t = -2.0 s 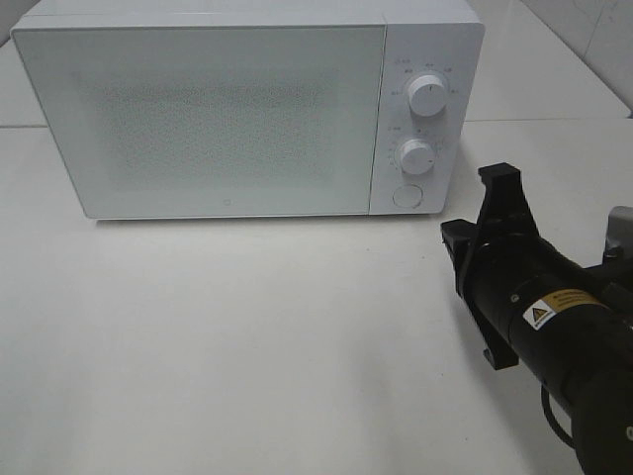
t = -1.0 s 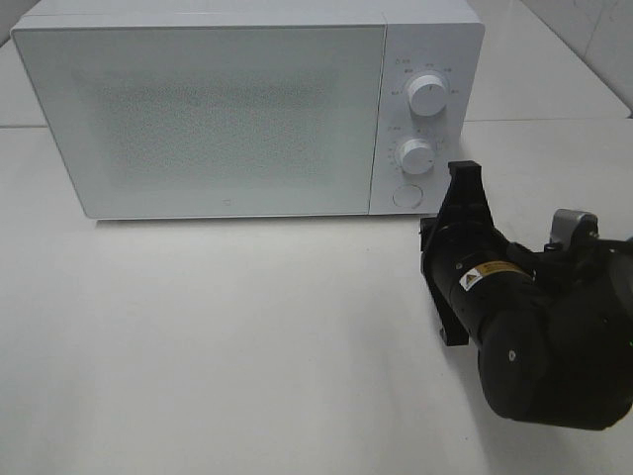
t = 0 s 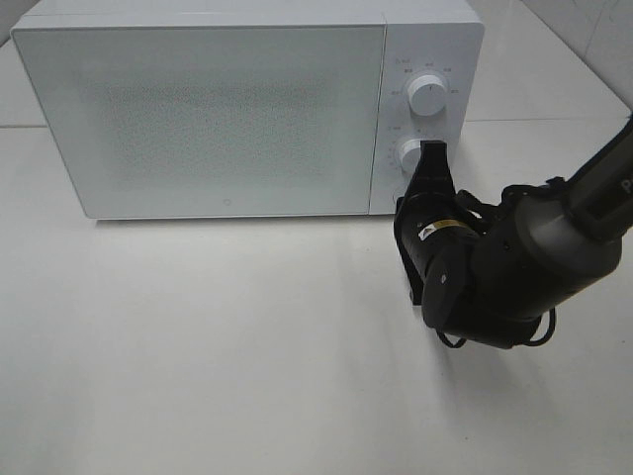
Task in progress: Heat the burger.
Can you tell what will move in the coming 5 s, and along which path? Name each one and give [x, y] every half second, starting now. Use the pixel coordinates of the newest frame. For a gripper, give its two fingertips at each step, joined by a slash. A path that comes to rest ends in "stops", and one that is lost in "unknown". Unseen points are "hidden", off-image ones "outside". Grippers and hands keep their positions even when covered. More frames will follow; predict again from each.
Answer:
white microwave door: [214, 122] [214, 122] [214, 122] [214, 122] [214, 122] [214, 122] [214, 122] [190, 166] [138, 202] [91, 235] [85, 237]
right gripper: [410, 202]/[411, 213] [405, 195]/[407, 205] [405, 197]/[407, 206] [408, 192]/[409, 200] [409, 192]/[410, 201] [406, 193]/[407, 202] [404, 192]/[405, 201] [403, 190]/[404, 199] [406, 190]/[407, 199] [410, 194]/[411, 204] [392, 240]/[406, 253]

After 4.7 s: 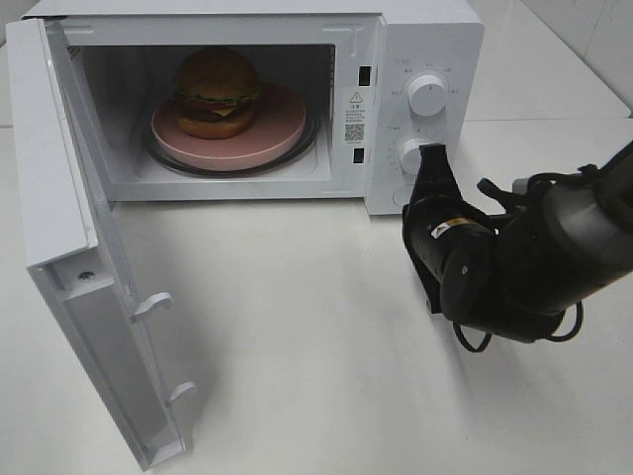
right gripper: [415, 207]/[416, 218] [377, 263]/[399, 276] [338, 319]/[381, 334] [380, 374]/[420, 332] [514, 327]/[417, 287] [473, 265]/[382, 239] [394, 237]/[334, 235] [341, 236]/[298, 234] [311, 211]/[276, 208] [288, 193]/[258, 190] [273, 177]/[245, 176]

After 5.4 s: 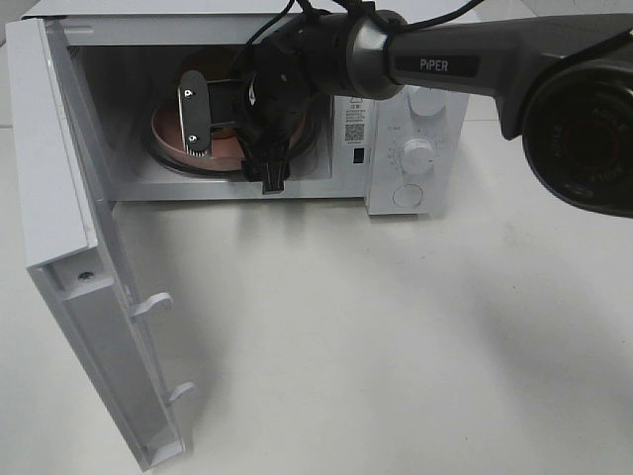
pink plate: [228, 127] [223, 130] [217, 133] [212, 138] [207, 147] [225, 164] [250, 183] [274, 202] [332, 221] [393, 237] [499, 256]
burger: [217, 94] [212, 96] [207, 98] [202, 101] [199, 108] [214, 122] [235, 139] [256, 156] [310, 168] [368, 177] [470, 189]
right gripper: [272, 158]/[249, 164] [259, 158]/[243, 169] [246, 158]/[237, 174] [235, 159]/[232, 180] [235, 165]/[233, 187] [259, 180]/[258, 202] [289, 196]/[288, 220] [318, 213]/[318, 237] [390, 251]/[376, 276] [465, 287]/[435, 313] [568, 309]/[531, 335]

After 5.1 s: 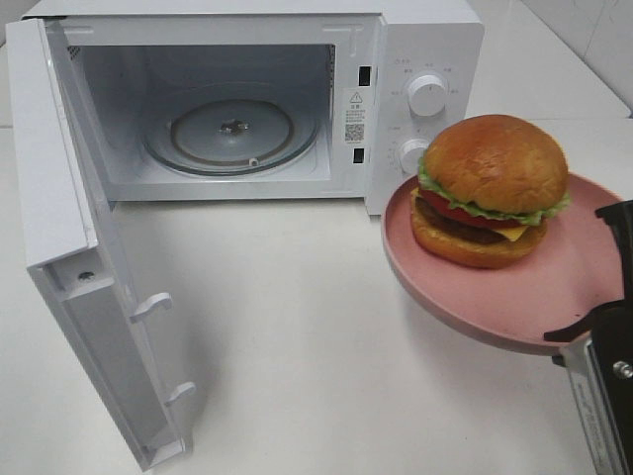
pink plate: [521, 259] [631, 236] hidden hidden hidden hidden [631, 323] [631, 325] stops
burger: [491, 191] [625, 173] hidden hidden hidden hidden hidden hidden hidden hidden hidden
right gripper: [589, 313]/[550, 338] outside outside outside [629, 329]/[618, 354] [626, 329]/[616, 355] [621, 331]/[613, 356] [620, 334]/[611, 360] [587, 339]/[603, 381] [570, 319]/[608, 380] [596, 318]/[625, 364]

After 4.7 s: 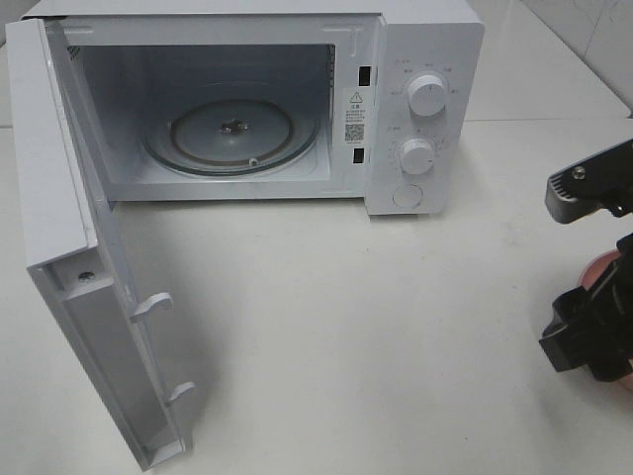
right gripper: [574, 305]/[615, 370] [611, 327]/[631, 360] outside outside outside outside outside outside outside outside outside

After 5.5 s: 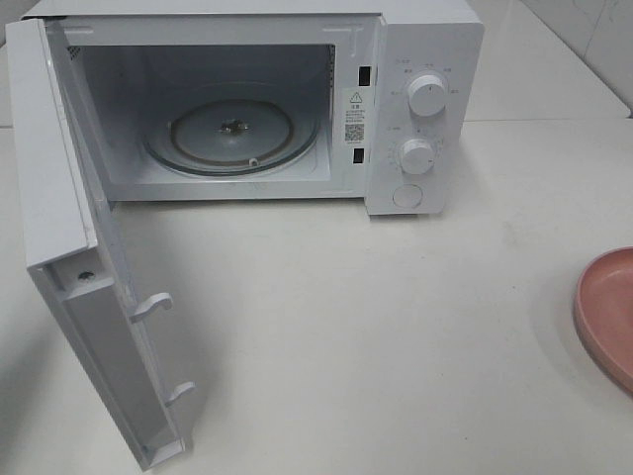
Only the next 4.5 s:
white microwave door: [85, 237] [85, 237] [166, 193] [204, 150] [208, 139] [211, 128] [214, 122] stops
left gripper: outside [16, 166]/[26, 226] [131, 183]/[142, 237] [189, 139]/[213, 178] [233, 111]/[260, 147] [278, 84]/[308, 116] [308, 79]/[341, 109] [315, 107]/[354, 139] [295, 185]/[296, 240] [229, 220]/[224, 293]

